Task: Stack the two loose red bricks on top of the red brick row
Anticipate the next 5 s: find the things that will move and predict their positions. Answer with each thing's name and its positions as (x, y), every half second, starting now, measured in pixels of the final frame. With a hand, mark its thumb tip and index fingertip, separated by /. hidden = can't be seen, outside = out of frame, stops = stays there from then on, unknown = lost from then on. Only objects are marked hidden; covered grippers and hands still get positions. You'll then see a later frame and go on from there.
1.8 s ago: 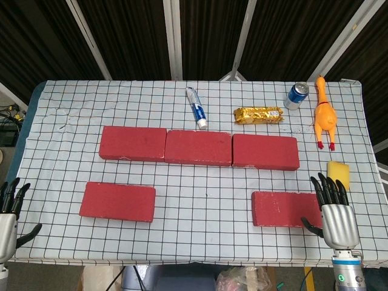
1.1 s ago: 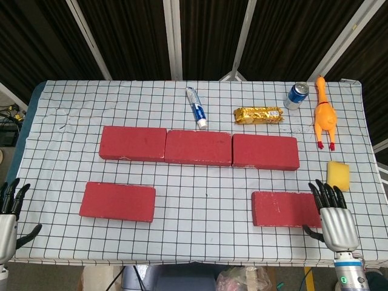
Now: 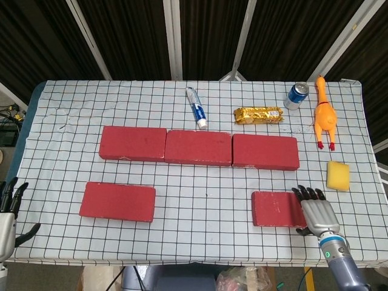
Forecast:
red brick: (290, 209) (290, 209) (290, 209) (287, 209) (277, 181) (261, 155) (234, 142) stops
right robot hand: (296, 230)/(293, 189) (290, 229)/(287, 189) (290, 228)/(287, 189) (288, 227)/(286, 191) (276, 199)/(274, 161) (260, 172)/(259, 134) (233, 158)/(232, 122) stops

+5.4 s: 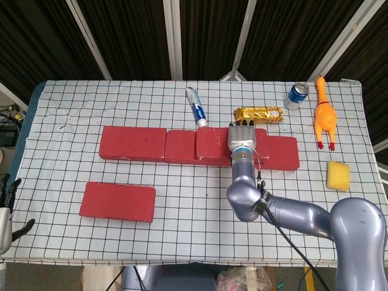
left robot hand: (33, 219)/(20, 179) (33, 219)/(20, 179) (33, 219)/(20, 179) (33, 219)/(19, 179) (33, 219)/(19, 179) (35, 220)/(22, 180) (42, 219)/(30, 179) (53, 214)/(49, 172) (69, 209)/(74, 166) (89, 210)/(102, 170) (102, 217)/(117, 179)
right robot hand: (231, 158)/(231, 124) (230, 158)/(231, 124) (230, 159)/(231, 124) (230, 159)/(231, 124) (229, 158)/(230, 122) (235, 157)/(236, 116) (266, 173)/(270, 128) (292, 199)/(301, 156) (306, 218)/(319, 176) (308, 220)/(321, 177) (309, 219)/(323, 177)

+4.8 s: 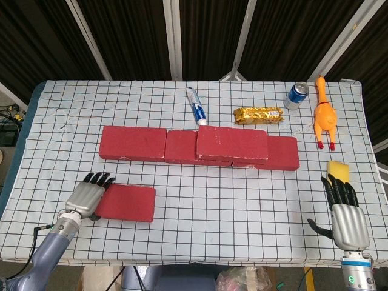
red brick: (118, 202) (121, 202) (123, 201) (123, 201) (123, 201) (123, 198) (122, 191) (126, 174) (134, 150) (142, 135) (149, 135)
left robot hand: (99, 217)/(114, 178) (105, 218)/(121, 180) (108, 218)/(123, 180) (109, 219)/(124, 181) (110, 219)/(125, 181) (110, 215)/(125, 177) (110, 207)/(124, 168) (113, 192)/(128, 152) (120, 168)/(135, 126) (129, 152)/(144, 111) (138, 150)/(151, 113)
right robot hand: (309, 219)/(321, 177) (310, 219)/(324, 178) (310, 220)/(325, 178) (310, 220)/(325, 178) (310, 220)/(325, 178) (310, 220)/(325, 178) (309, 220)/(324, 179) (308, 220)/(324, 178) (310, 218)/(326, 177) (312, 216)/(329, 176) (314, 215)/(331, 175)

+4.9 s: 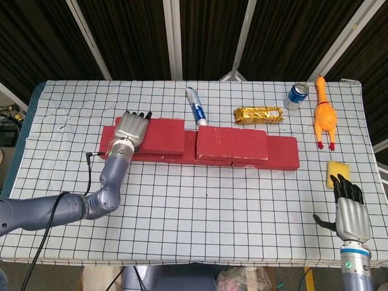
red brick: (149, 135) (151, 136) (155, 138) (158, 138) (160, 140) stops
left robot hand: (138, 150)/(151, 113) (141, 150)/(153, 115) (144, 152)/(157, 116) (147, 152)/(160, 116) (149, 153)/(162, 117) (150, 154)/(164, 118) (152, 155)/(164, 118) (150, 156)/(165, 118) (111, 161)/(122, 123) (109, 167)/(120, 134) (115, 169)/(126, 136)

